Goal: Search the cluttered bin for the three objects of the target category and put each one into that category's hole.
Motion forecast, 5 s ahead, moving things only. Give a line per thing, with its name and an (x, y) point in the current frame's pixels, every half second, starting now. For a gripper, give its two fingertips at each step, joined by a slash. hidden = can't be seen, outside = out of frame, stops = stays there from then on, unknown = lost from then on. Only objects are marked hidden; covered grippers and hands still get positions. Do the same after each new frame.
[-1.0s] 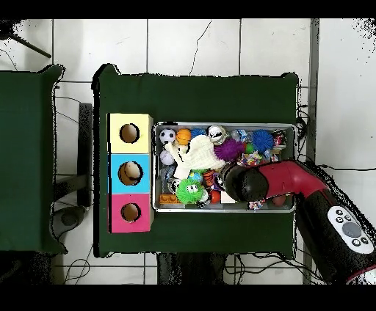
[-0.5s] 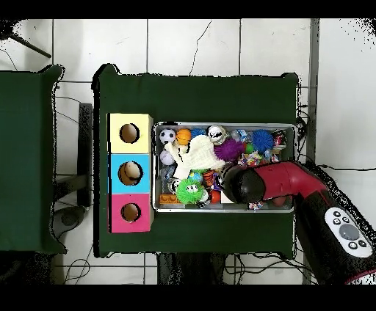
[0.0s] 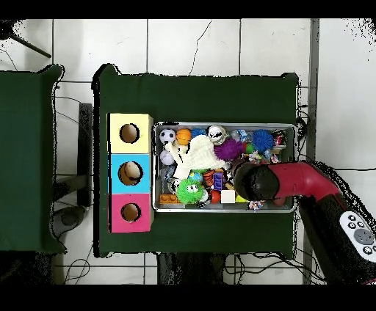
gripper: (232, 169)/(241, 162) (248, 163)/(258, 157) (247, 161)/(257, 155) (249, 168)/(259, 162) (253, 183)/(263, 177) (251, 187)/(261, 181) (242, 188)/(252, 182) (233, 194)/(242, 188) (231, 199)/(241, 193) (225, 201)/(235, 195) (221, 199)/(230, 193)

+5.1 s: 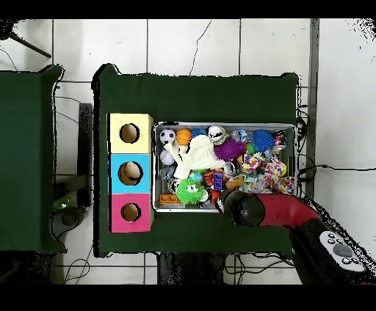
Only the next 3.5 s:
crumpled polka-dot paper ball: (253, 163) (253, 163) (253, 162) (254, 161) (254, 160) (255, 158) (256, 156) (257, 154)
tan plush toy: (234, 182) (236, 181) (239, 177) (240, 176) (239, 176) (235, 177) (233, 179) (231, 181)
gripper: (220, 198)/(230, 192) (222, 194)/(231, 189) (227, 190)/(237, 184) (231, 188)/(240, 182) (233, 188)/(242, 182) (237, 183)/(246, 178) (237, 174)/(246, 169) (236, 167)/(246, 161)

